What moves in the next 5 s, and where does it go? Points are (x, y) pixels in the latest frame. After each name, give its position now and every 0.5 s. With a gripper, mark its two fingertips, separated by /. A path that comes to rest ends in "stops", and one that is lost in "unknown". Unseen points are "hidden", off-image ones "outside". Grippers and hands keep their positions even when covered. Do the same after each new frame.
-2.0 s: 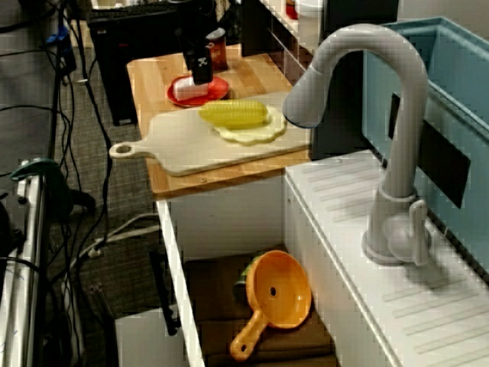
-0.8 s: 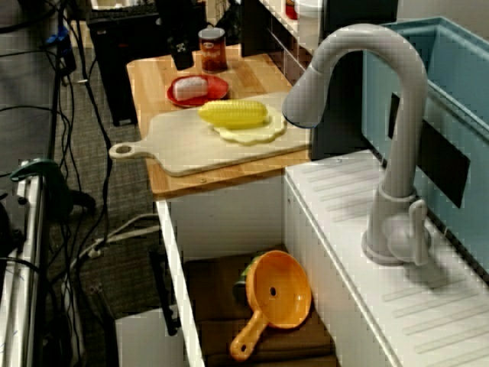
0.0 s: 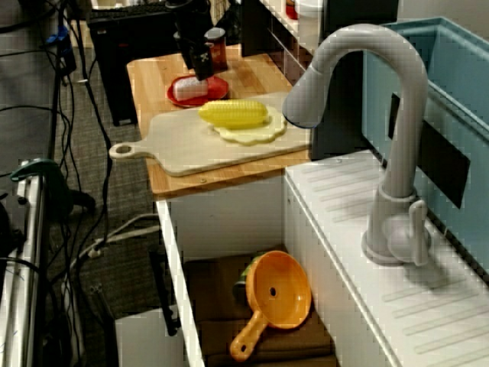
white and red toy sushi: (190, 88) (190, 88) (190, 89) (192, 88) (186, 76) (173, 77) (162, 92) (155, 106) (162, 112) (169, 119) (173, 120)
black robot gripper: (205, 78)/(192, 68) (207, 84)/(192, 73) (198, 97)/(183, 78) (198, 93)/(187, 78) (194, 80)/(184, 68) (181, 82)/(172, 69) (168, 98)/(159, 84) (160, 111)/(152, 97) (171, 118)/(161, 102) (181, 124)/(171, 108) (181, 111)/(168, 91)

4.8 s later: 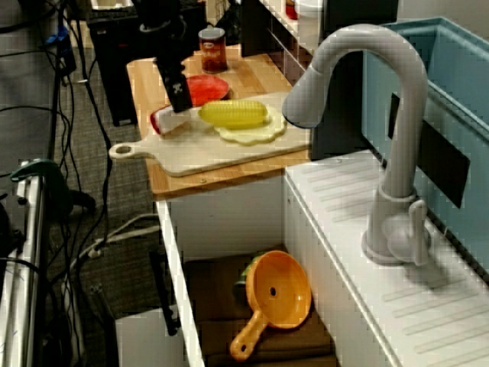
yellow toy corn cob: (233, 114) (233, 114) (233, 114) (233, 114) (233, 114) (233, 114) (233, 114) (233, 114) (235, 112) (237, 99) (228, 84)
black robot gripper: (183, 110)/(170, 91) (177, 111)/(165, 92) (177, 113)/(165, 94) (185, 111)/(172, 93) (201, 111)/(189, 92) (218, 115)/(206, 95) (230, 119)/(219, 98) (240, 122)/(229, 101) (242, 124)/(231, 103) (245, 111)/(234, 92) (236, 95)/(226, 77)

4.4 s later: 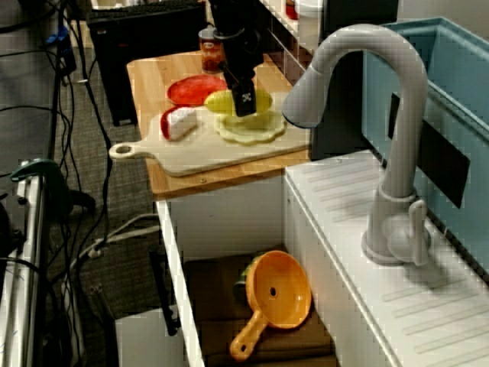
yellow toy corn cob: (238, 102) (230, 87) (221, 71) (213, 56) (207, 52) (202, 54) (196, 66) (189, 80) (191, 88) stops
black robot gripper: (247, 115)/(235, 95) (238, 98)/(227, 80) (230, 82)/(219, 65) (221, 66)/(211, 50) (215, 63)/(205, 46) (210, 65)/(200, 48) (204, 77)/(194, 60) (197, 87)/(185, 70) (194, 81)/(182, 66) (182, 76)/(170, 60) (169, 70)/(158, 55)

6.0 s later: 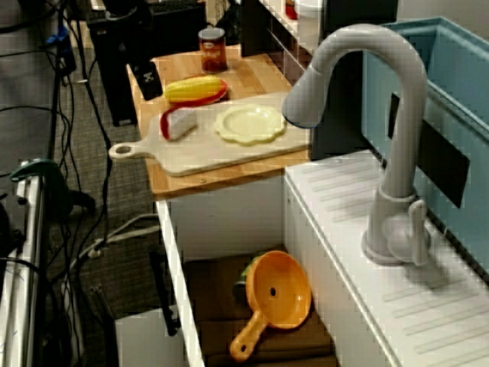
white and red toy sushi: (178, 123) (178, 123) (178, 123) (178, 123) (178, 123) (175, 119) (175, 122) (190, 123) (206, 118) (213, 112) (220, 106)
black robot gripper: (154, 98)/(143, 80) (164, 105)/(149, 89) (175, 113)/(152, 99) (184, 121)/(158, 108) (188, 128)/(163, 114) (184, 127)/(163, 112) (183, 131)/(166, 112) (197, 134)/(181, 114) (212, 130)/(196, 110) (219, 125)/(204, 105) (225, 119)/(211, 99)

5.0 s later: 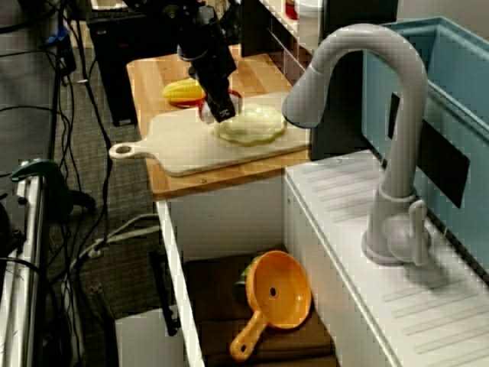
white and red toy sushi: (220, 106) (230, 107) (242, 111) (247, 112) stops
black robot gripper: (225, 119)/(211, 99) (236, 119)/(222, 99) (243, 116)/(226, 96) (246, 104)/(227, 84) (246, 89)/(225, 70) (238, 81)/(218, 62) (227, 73)/(209, 56) (218, 67)/(202, 50) (211, 68)/(195, 52) (204, 69)/(188, 53) (205, 74)/(188, 59)

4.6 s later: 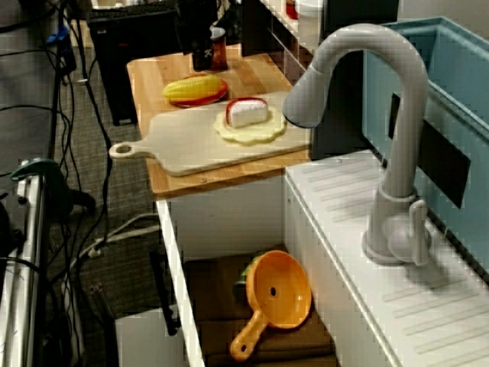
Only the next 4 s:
yellow toy corn cob: (193, 89) (193, 89) (193, 89) (193, 87) (192, 85) (191, 82) (188, 73) (181, 61) (172, 65)
black robot gripper: (202, 70)/(186, 54) (205, 75)/(188, 60) (208, 81)/(190, 67) (208, 85)/(190, 70) (206, 87)/(189, 71) (204, 89)/(188, 73) (201, 83)/(186, 67) (193, 71)/(179, 56) (184, 77)/(171, 60)

